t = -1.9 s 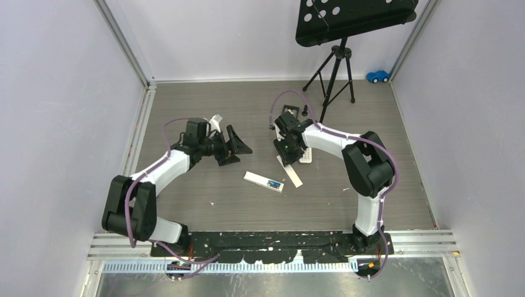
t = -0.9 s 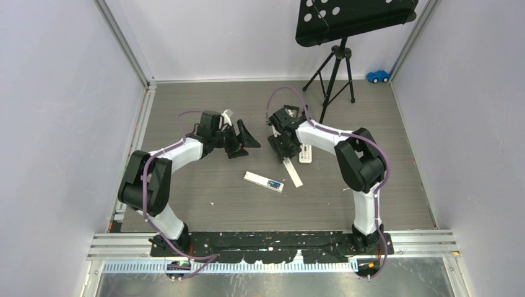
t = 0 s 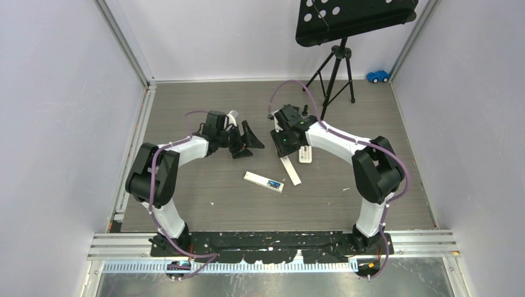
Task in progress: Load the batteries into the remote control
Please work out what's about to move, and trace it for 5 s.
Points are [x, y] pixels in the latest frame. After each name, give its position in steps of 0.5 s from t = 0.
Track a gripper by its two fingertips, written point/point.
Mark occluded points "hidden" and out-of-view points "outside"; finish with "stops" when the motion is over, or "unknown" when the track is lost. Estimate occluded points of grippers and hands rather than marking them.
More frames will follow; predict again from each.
white remote back cover: [290, 169] [283, 171] [280, 171] [279, 164] [274, 149] [269, 141] [267, 138] [266, 136] [265, 139] [261, 167] [261, 175]
robot's left gripper: [253, 154]/[264, 146] [262, 154]/[270, 147] [272, 151]/[273, 150] [272, 152]/[272, 152] [260, 129]/[260, 128] [252, 126]/[253, 126] [250, 126]/[250, 126] [248, 124]/[248, 124] [247, 132]/[248, 127] [232, 164]/[244, 156] [232, 176]/[244, 170]
robot's right gripper: [280, 156]/[285, 153] [272, 157]/[278, 155] [268, 157]/[274, 154] [269, 158]/[286, 154] [287, 144]/[297, 156] [284, 132]/[286, 144] [280, 136]/[283, 147] [278, 138]/[280, 147] [278, 139]/[278, 140] [272, 166]/[272, 166] [270, 175]/[270, 175]

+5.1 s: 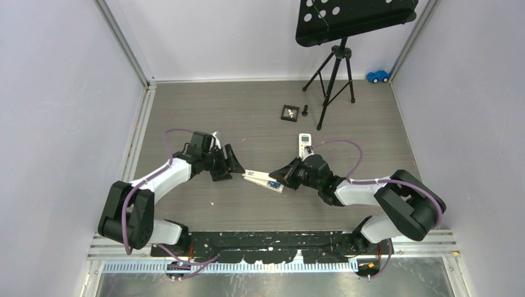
white remote back cover: [262, 176] [262, 176] [263, 178] [264, 180] [264, 180] [265, 181] [268, 183] [269, 184] [271, 183] [269, 181] [266, 176]
robot's left gripper: [232, 176]/[244, 171] [233, 175]/[245, 169] [236, 175]/[245, 170] [239, 176]/[245, 172] [241, 177]/[247, 174] [245, 178]/[251, 176] [247, 177]/[252, 176] [248, 178]/[252, 176] [249, 177]/[253, 176] [250, 174]/[253, 173] [248, 165]/[252, 164]
robot's right gripper: [270, 175]/[270, 175] [272, 176]/[272, 176] [274, 177]/[274, 177] [276, 180]/[276, 180] [278, 182]/[278, 182] [278, 183]/[278, 183] [281, 185]/[286, 189] [286, 190]/[291, 193] [289, 189]/[290, 190] [286, 189]/[286, 189] [279, 185]/[282, 186]

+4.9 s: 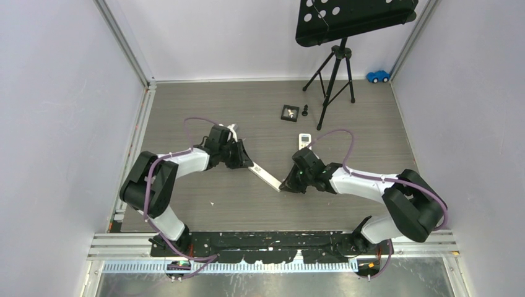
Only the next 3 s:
white remote back cover: [266, 176] [266, 176] [266, 176] [267, 174] [279, 160] [285, 154] [285, 154]
slim white remote body: [266, 176] [266, 176] [266, 176] [267, 174] [279, 160] [285, 154] [285, 154]
robot's left gripper: [250, 166]/[253, 165] [235, 153]/[253, 149] [204, 140]/[227, 135] [200, 144]/[224, 140] [204, 144]/[228, 141] [202, 149]/[226, 147] [163, 149]/[191, 145]
robot's right gripper: [281, 188]/[281, 188] [264, 168]/[280, 169] [260, 179]/[276, 170] [265, 176]/[272, 173] [280, 158]/[287, 158] [277, 148]/[296, 149] [353, 138]/[377, 147]

